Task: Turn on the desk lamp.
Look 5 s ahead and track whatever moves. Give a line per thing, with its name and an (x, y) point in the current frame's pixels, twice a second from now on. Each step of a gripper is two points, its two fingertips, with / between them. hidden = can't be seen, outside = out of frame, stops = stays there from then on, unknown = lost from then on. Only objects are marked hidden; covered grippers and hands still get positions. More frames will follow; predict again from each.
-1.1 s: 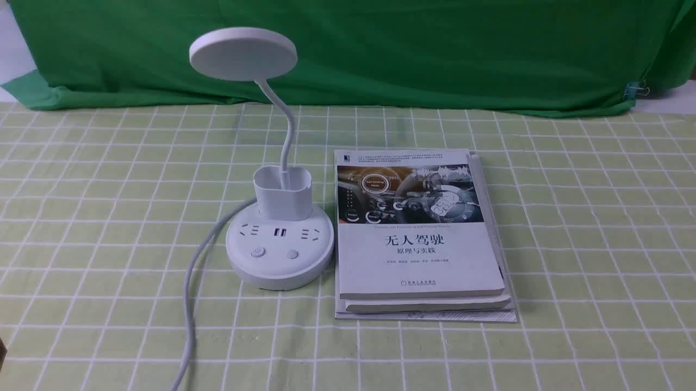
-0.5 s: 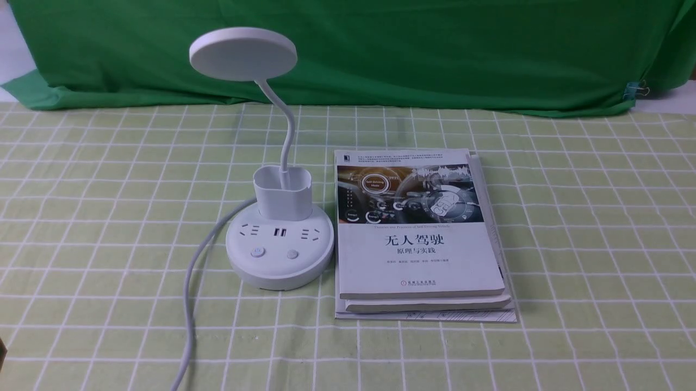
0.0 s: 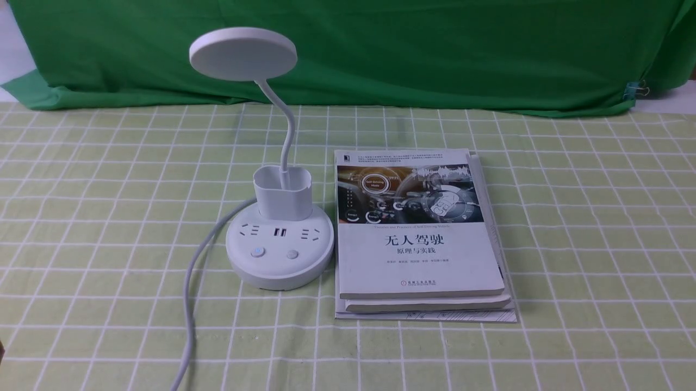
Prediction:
robot's left gripper: outside outside outside outside outside (70, 235)/(72, 234) (227, 231)/(229, 231) (294, 243)/(295, 244) (294, 247)/(295, 247) (296, 244)/(298, 245) (301, 245)/(302, 246)

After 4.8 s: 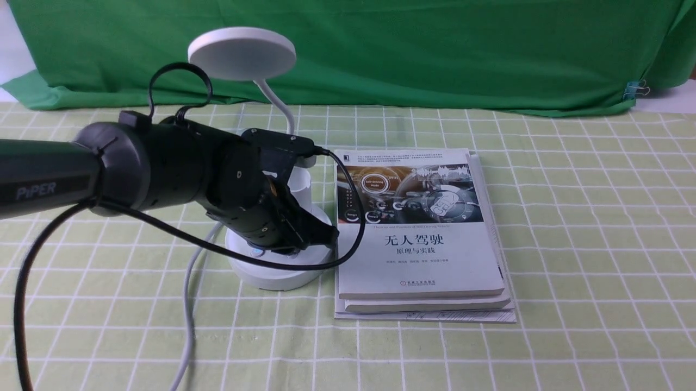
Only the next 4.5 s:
robot's left gripper: (299, 247)/(300, 248) (300, 242)/(302, 242) (297, 239)/(298, 239) (297, 252)/(298, 253) (292, 251)/(293, 251) (224, 312)/(226, 313) (130, 300)/(132, 301) (119, 292)/(121, 292) (122, 239)/(124, 240) (33, 270)/(35, 271)

